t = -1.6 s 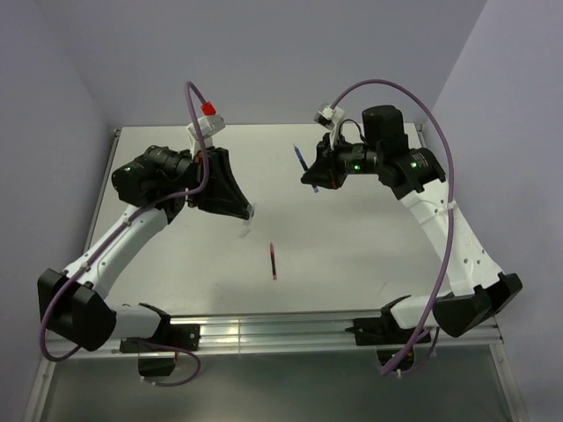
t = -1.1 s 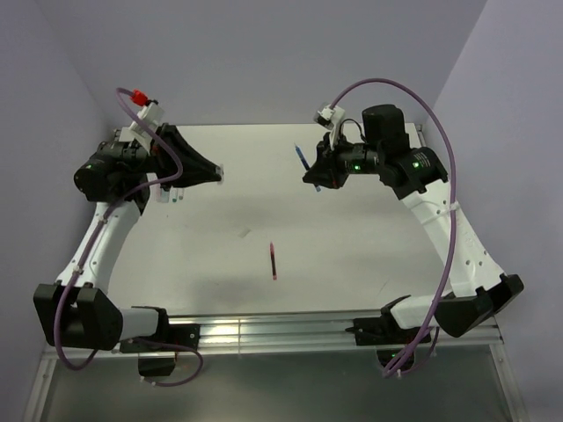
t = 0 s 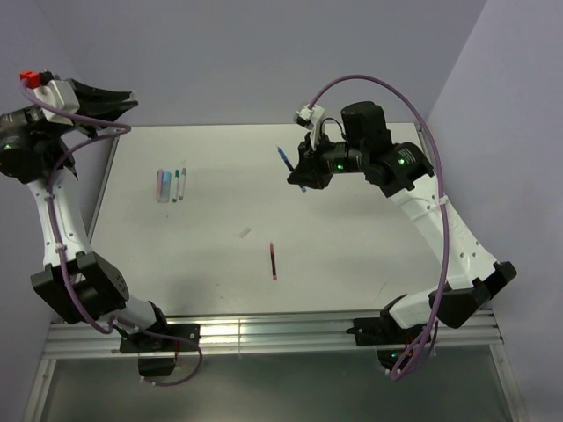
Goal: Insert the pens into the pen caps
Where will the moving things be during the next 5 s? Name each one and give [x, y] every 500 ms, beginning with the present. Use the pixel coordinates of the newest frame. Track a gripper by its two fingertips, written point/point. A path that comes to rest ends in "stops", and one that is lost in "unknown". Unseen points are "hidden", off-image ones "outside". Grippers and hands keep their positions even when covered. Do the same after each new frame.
blue pen: [291, 169] [289, 174] [285, 182] [268, 204] [251, 225] [250, 225] [248, 226] [247, 226] [247, 226] [246, 226] [242, 216]
clear pen cap: [134, 96] [167, 125] [195, 155] [204, 181] [213, 193] [215, 193] [218, 193] [220, 194] [221, 196] [223, 197] [222, 189]
robot's left gripper: [134, 95]/[135, 98] [152, 58]/[155, 61] [192, 154]/[193, 156] [206, 183]/[206, 184] [217, 195]/[217, 195] [222, 197]/[223, 198] [221, 195]/[222, 196] [221, 195]/[221, 196] [222, 197]/[222, 198] [224, 199]/[224, 199] [225, 201]/[225, 201]
robot's right gripper: [289, 179]/[290, 177] [291, 176]/[292, 175] [282, 194]/[282, 192] [263, 219]/[264, 218] [248, 241]/[248, 240] [244, 244]/[244, 243] [244, 243]/[245, 242] [247, 239]/[247, 238] stops

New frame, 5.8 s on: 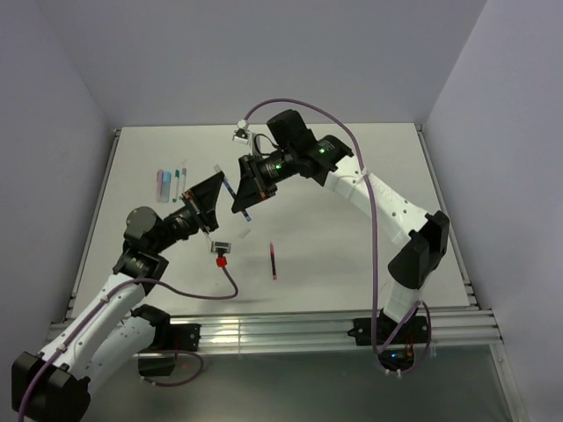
blue pen: [235, 198] [242, 194] [241, 187] [239, 186] [243, 171] [253, 150] [254, 169] [249, 182] [241, 187] stops
clear pen cap: [220, 172] [225, 170] [227, 161] [224, 162] [230, 146] [243, 124] [241, 141] [234, 153] [224, 159] stops
robot's left gripper: [224, 175]/[224, 176] [229, 172]/[229, 173] [230, 164]/[230, 164] [236, 165]/[236, 166] [229, 163]/[229, 164] [190, 126]/[195, 144] [171, 98]/[196, 128] [199, 129]/[195, 137] [225, 146]/[217, 150] [231, 153]/[225, 159] [233, 152]/[227, 158]
robot's right gripper: [233, 209]/[233, 209] [239, 206]/[240, 205] [237, 198]/[238, 196] [236, 196]/[236, 195] [239, 181]/[240, 180] [248, 158]/[249, 157] [250, 182]/[250, 181] [245, 196]/[245, 195] [237, 200]/[237, 199] stops

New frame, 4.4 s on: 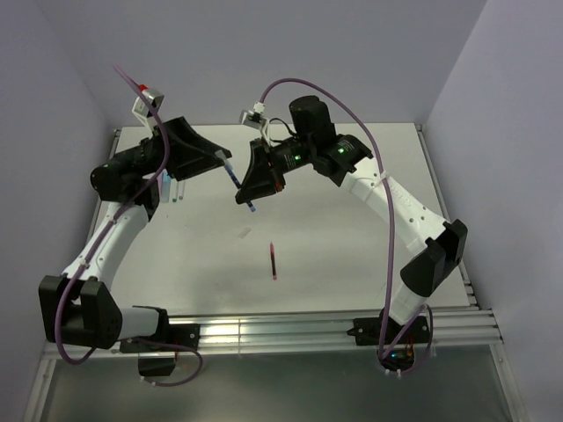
blue pen: [239, 187] [238, 187] [238, 191] [238, 186] [240, 186] [246, 187] [250, 183] stops
clear pen cap: [223, 158] [222, 158] [223, 163] [224, 158] [229, 158] [237, 160] [239, 157] [239, 159] [237, 159] [240, 157] [243, 157]
robot's left gripper: [230, 152]/[223, 159] [233, 152]/[227, 157] [232, 153]/[228, 156] [231, 149]/[230, 150] [236, 143]/[236, 144] [247, 149]/[247, 150] [248, 145]/[249, 145] [251, 149]/[251, 150] [243, 145]/[243, 145] [244, 145]/[243, 145] [263, 148]/[264, 148]
robot's right gripper: [236, 200]/[235, 199] [235, 200]/[235, 200] [236, 203]/[235, 202] [234, 199]/[233, 199] [233, 194]/[234, 193] [242, 198]/[243, 197] [248, 190]/[249, 189] [246, 197]/[247, 196] [247, 191]/[247, 191] stops

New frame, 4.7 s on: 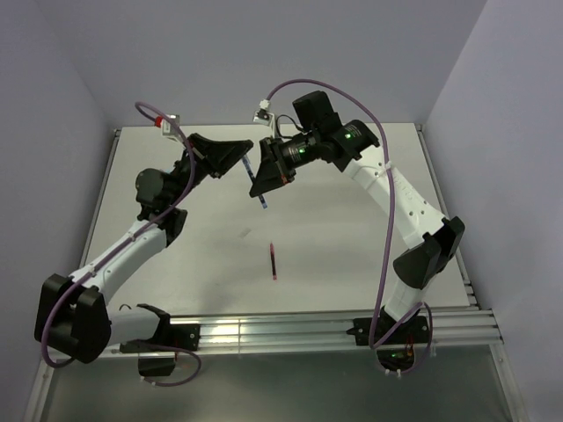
blue pen: [254, 184] [253, 185] [251, 185] [250, 185] [252, 166] [253, 162] [254, 163] [254, 165] [255, 167] [254, 168] [251, 174]
clear pen cap: [244, 156] [243, 157] [243, 158] [241, 157] [247, 134] [248, 130] [249, 131] [249, 133] [251, 135] [249, 136] [246, 143]
robot's left gripper: [253, 145]/[253, 145] [262, 149]/[263, 149] [254, 149]/[254, 149] [251, 147]/[251, 148] [255, 156]/[254, 159] stops
robot's right gripper: [249, 191]/[250, 190] [250, 193]/[251, 192] [246, 193]/[247, 192] [245, 192]/[245, 191] [246, 174]/[247, 173] [247, 171]/[247, 170] [247, 172]/[248, 171] [247, 176]/[247, 175] [247, 178]/[248, 177] [246, 178]/[247, 177] [244, 185]/[244, 184]

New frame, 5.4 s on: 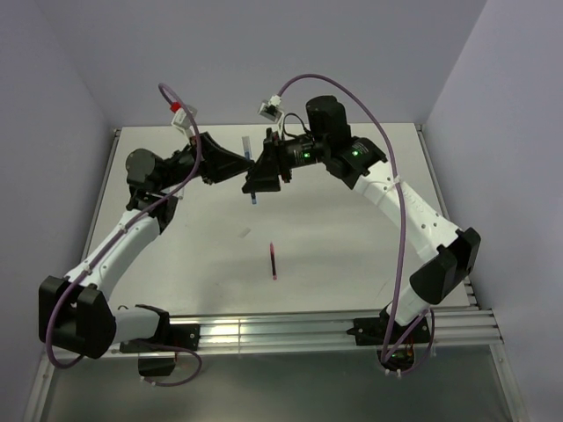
blue pen: [251, 177] [220, 158] [195, 173] [188, 182] stops
clear pen cap: [246, 145] [221, 132] [201, 144] hidden hidden hidden [191, 171] [191, 171] [191, 171] [191, 171] hidden
red pen: [273, 261] [273, 261] [273, 261] [273, 261] [273, 261] [273, 261] [273, 261] [273, 261] [271, 256] [272, 203] [253, 164]
robot's left gripper: [253, 161]/[253, 162] [222, 143]/[224, 143] [190, 173]/[192, 172] [189, 179]/[191, 179] [186, 178]/[188, 178] [183, 179]/[191, 179] [162, 116]/[180, 114] [145, 113]/[165, 110] [147, 113]/[167, 110] [195, 139]/[206, 139] [222, 147]/[219, 153]
robot's right gripper: [242, 189]/[246, 179] [268, 176]/[278, 165] [273, 178]/[285, 168] [272, 180]/[285, 170] [272, 181]/[284, 172] [271, 182]/[283, 172] [280, 207]/[291, 203] [266, 268]/[275, 264] [271, 268]/[271, 268] [277, 181]/[277, 181] [254, 169]/[254, 169]

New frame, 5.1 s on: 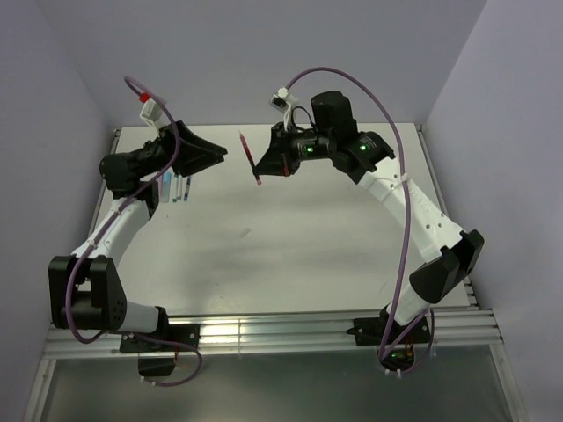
red pen: [250, 158] [243, 169] [243, 172] [245, 173] [256, 174] [267, 174] [263, 176] [259, 179] [259, 180] [267, 177] [289, 170]
robot's left gripper: [225, 149]/[222, 155] [240, 156]/[237, 162] [244, 161]/[244, 161] [247, 162]/[246, 163] [250, 162]/[249, 163] [236, 154]/[237, 157] [254, 159]/[253, 162] [256, 161]/[256, 161] [257, 164]/[257, 164] [257, 165]/[257, 167] [221, 138]/[239, 149]
robot's right gripper: [254, 171]/[254, 171] [248, 182]/[248, 182] [242, 191]/[250, 181] [238, 193]/[243, 188] [239, 191]/[240, 191] [259, 192]/[260, 191] [253, 196]/[254, 195] [250, 198]/[252, 195] [254, 193]/[257, 190] [255, 192]/[255, 192] [283, 181]/[284, 181]

